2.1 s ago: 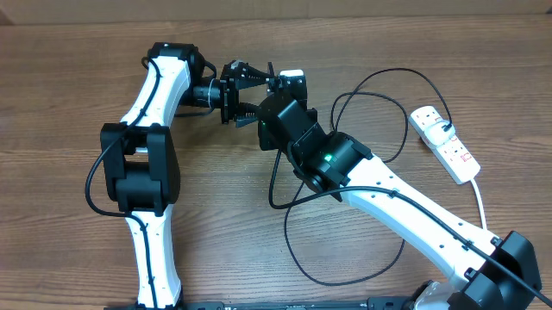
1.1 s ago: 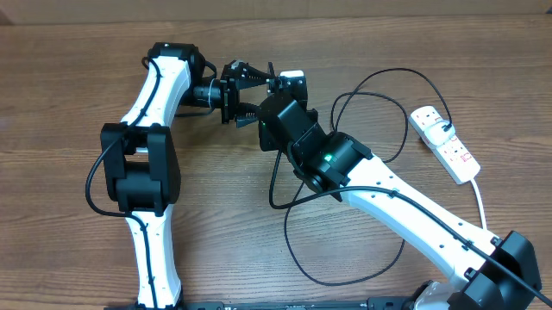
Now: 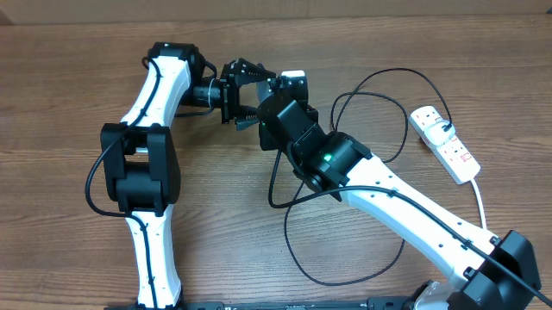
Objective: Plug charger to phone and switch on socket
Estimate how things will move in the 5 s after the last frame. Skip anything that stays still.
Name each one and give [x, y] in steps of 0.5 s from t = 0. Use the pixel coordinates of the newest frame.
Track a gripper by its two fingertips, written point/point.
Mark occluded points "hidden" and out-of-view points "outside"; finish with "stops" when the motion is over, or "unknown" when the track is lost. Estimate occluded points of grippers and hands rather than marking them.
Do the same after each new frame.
blue-screen Galaxy phone: [265, 93] [274, 95] [276, 104] [272, 109] [274, 111] [274, 112] [274, 112] [274, 110] [275, 102] [263, 89] [241, 75]
robot's left gripper: [274, 112]/[274, 78] [274, 114]/[274, 73] [274, 109]/[274, 79] [274, 103]/[274, 86] [273, 106]/[274, 93] [273, 104]/[274, 96] [274, 101]/[274, 101] [274, 103]/[274, 103] [274, 93]/[274, 93] [264, 89]/[264, 89] [238, 75]/[238, 75]
robot's right gripper: [275, 113]/[276, 113] [282, 107]/[282, 107] [273, 113]/[273, 113] [270, 108]/[270, 108] [272, 112]/[272, 112] [273, 113]/[273, 113] [272, 113]/[272, 113] [264, 98]/[270, 123] [314, 70]/[344, 103] [366, 110]/[399, 140] [328, 147]/[348, 157]

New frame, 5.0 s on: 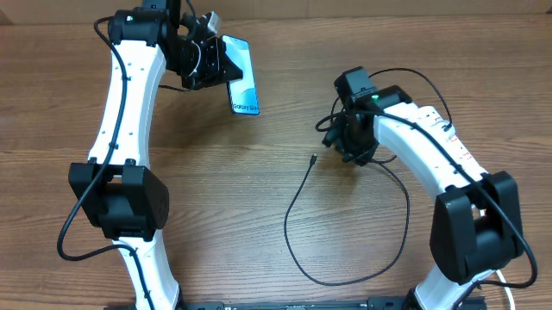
robot's right gripper: [328, 147]/[348, 157] [313, 156]/[329, 163] [312, 165]/[328, 172] [305, 169]/[319, 174] [309, 167]/[320, 171] [311, 167]/[320, 171] [311, 166]/[317, 168] stops

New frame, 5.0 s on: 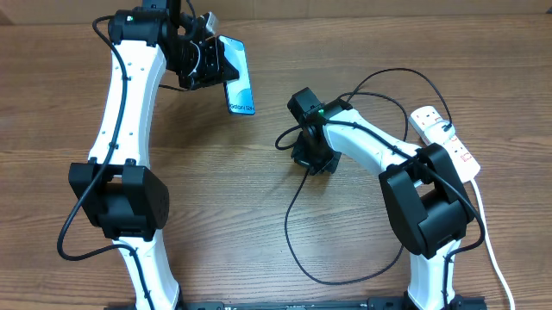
blue-screen Galaxy phone: [237, 75] [237, 75] [254, 61] [267, 48] [259, 47] [230, 60] [219, 66] stops
black charger cable: [362, 172] [362, 172] [358, 167] [353, 162] stops
robot's left gripper: [234, 76]/[234, 76] [235, 75]/[235, 75] [260, 48]/[260, 48] [270, 36]/[270, 36] [254, 50]/[254, 50] [228, 60]/[228, 60] [211, 68]/[211, 68] stops
robot's right gripper: [309, 167]/[313, 168] [309, 167]/[309, 167] [300, 129]/[300, 129] [277, 129]/[277, 129] [293, 118]/[312, 120] [285, 109]/[308, 114] [284, 133]/[298, 136] [282, 127]/[295, 131] [284, 134]/[295, 137] [284, 133]/[289, 134] [286, 134]/[288, 134]

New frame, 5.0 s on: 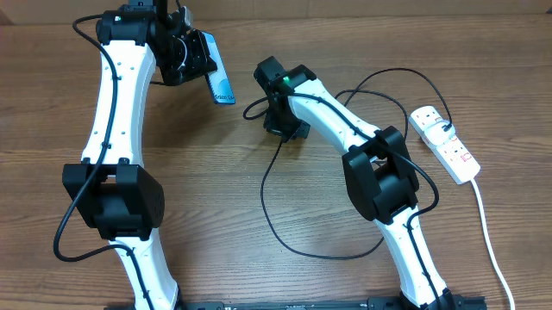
blue-screen Galaxy phone: [216, 67] [216, 67] [216, 67] [216, 67] [217, 66] [236, 42] [256, 18] [259, 22] [235, 43] [211, 64] [204, 76]
robot's left gripper: [212, 68]/[212, 68] [212, 68]/[212, 68] [212, 68]/[212, 68] [212, 68]/[212, 68] [212, 68]/[212, 68] [238, 35]/[238, 35] [252, 8]/[252, 8] [257, 13]/[257, 13] [229, 46]/[229, 46] [202, 63]/[202, 63] [198, 71]/[198, 71]
robot's right gripper: [286, 134]/[288, 134] [285, 135]/[289, 136] [286, 137]/[290, 138] [285, 135]/[289, 136] [288, 136]/[288, 136] [279, 121]/[279, 121] [269, 95]/[269, 95] [267, 99]/[267, 99] [281, 85]/[312, 89] [278, 91]/[302, 96] [265, 114]/[286, 119]

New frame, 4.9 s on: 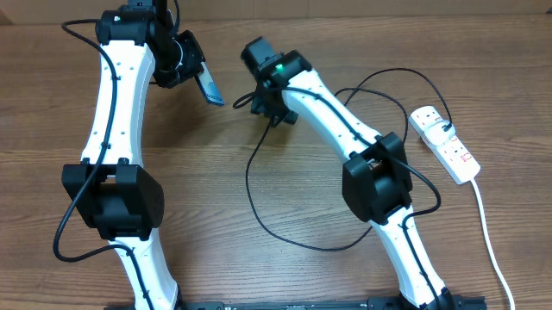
blue-screen Galaxy phone: [204, 76] [203, 76] [203, 77] [203, 77] [203, 76] [203, 75] [203, 74] [198, 69] [197, 61] [201, 52] [197, 52]
black charger cable: [342, 154] [342, 155] [345, 161] [362, 171] [359, 173] [356, 174] stops
robot's left gripper: [199, 71]/[199, 71] [197, 71]/[197, 71] [196, 72]/[196, 72] [196, 72]/[196, 72] [196, 71]/[196, 71] [196, 70]/[196, 70] [196, 69]/[196, 69] [194, 65]/[194, 65] [179, 61]/[179, 61] [197, 52]/[197, 52] [193, 51]/[193, 51]
robot's right gripper: [265, 109]/[286, 114] [260, 137]/[281, 142] [272, 167]/[276, 167] [293, 192]/[293, 192] [274, 203]/[287, 200] [263, 210]/[289, 201] [252, 211]/[291, 194] [237, 181]/[272, 170] [250, 159]/[261, 157] [253, 164]/[263, 162] [254, 174]/[264, 172]

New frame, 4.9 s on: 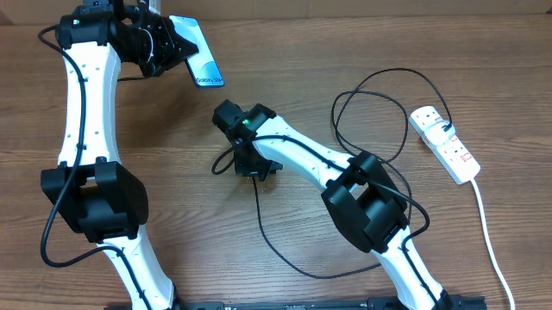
blue-screen Galaxy phone: [197, 52] [197, 52] [197, 52] [197, 52] [202, 41] [214, 35] [228, 32] [241, 29] stops
black charger cable: [354, 174] [354, 174] [354, 174] [354, 174] [354, 173] [352, 167] [349, 160] [346, 152] stops
robot's left gripper: [193, 51]/[193, 51] [193, 52]/[193, 52] [193, 52]/[193, 52] [193, 52]/[193, 52] [196, 46]/[196, 46] [213, 17]/[213, 17] [227, 18]/[227, 18] [236, 20]/[236, 20] [237, 21]/[237, 21] stops
robot's right gripper: [255, 171]/[265, 170] [254, 175]/[263, 174] [252, 173]/[259, 172] [255, 172]/[256, 172] [261, 176]/[261, 176] [248, 139]/[248, 139] [251, 116]/[251, 116] [252, 105]/[252, 105] [251, 100]/[251, 100] stops

